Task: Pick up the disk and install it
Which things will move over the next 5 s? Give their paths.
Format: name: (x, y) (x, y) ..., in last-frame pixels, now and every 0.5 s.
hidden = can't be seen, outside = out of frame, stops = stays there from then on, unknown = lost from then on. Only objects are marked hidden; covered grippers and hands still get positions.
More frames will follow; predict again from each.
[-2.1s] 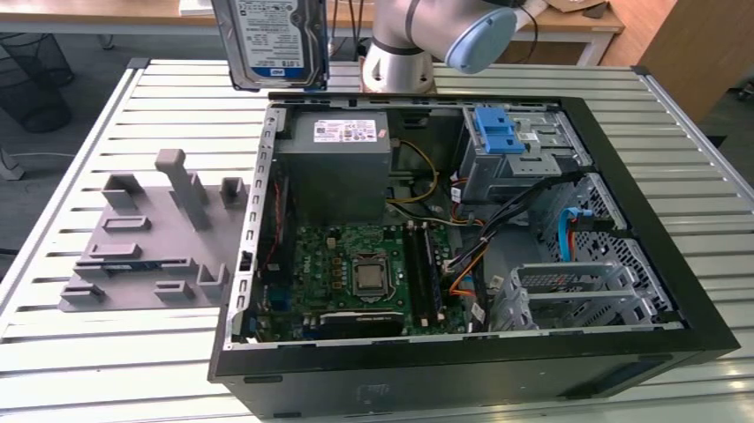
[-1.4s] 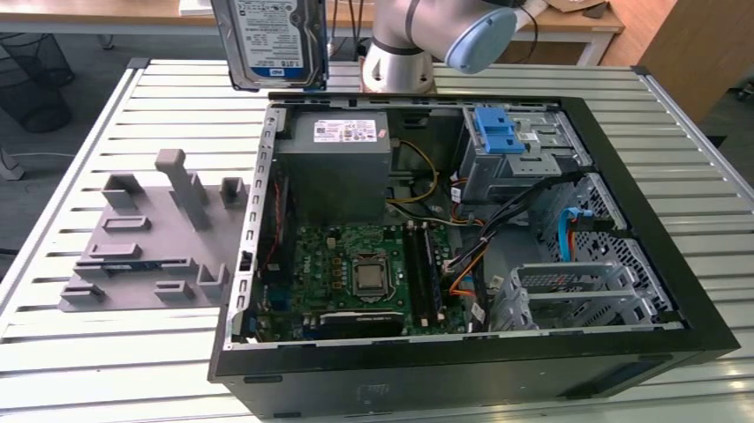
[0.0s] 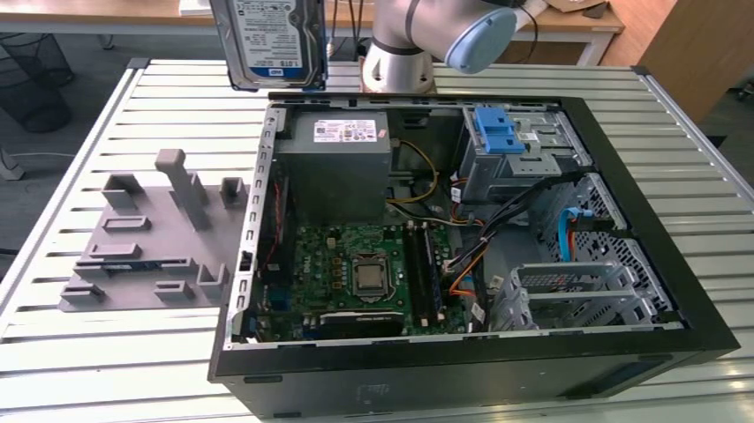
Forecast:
hard disk in blue caddy: (269, 20) (268, 20) (267, 20) (267, 20) (269, 20) (271, 20) (274, 20) (276, 20) (279, 20) stops

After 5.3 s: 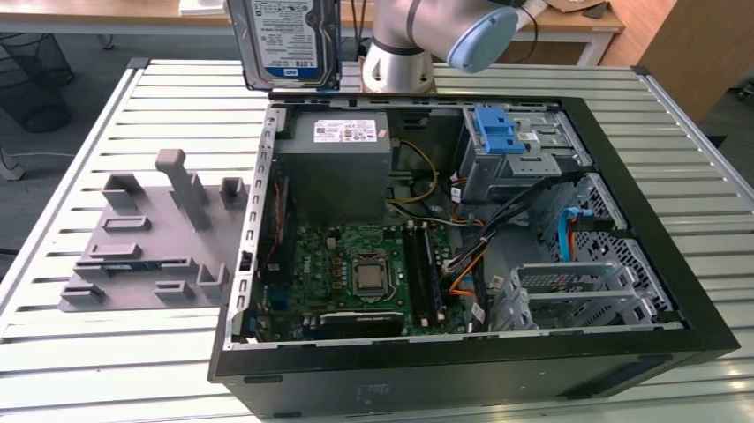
hard disk in blue caddy: (285, 21) (286, 21) (288, 22) (290, 22) (293, 23) (296, 23) (299, 23) (302, 23) (305, 24) stops

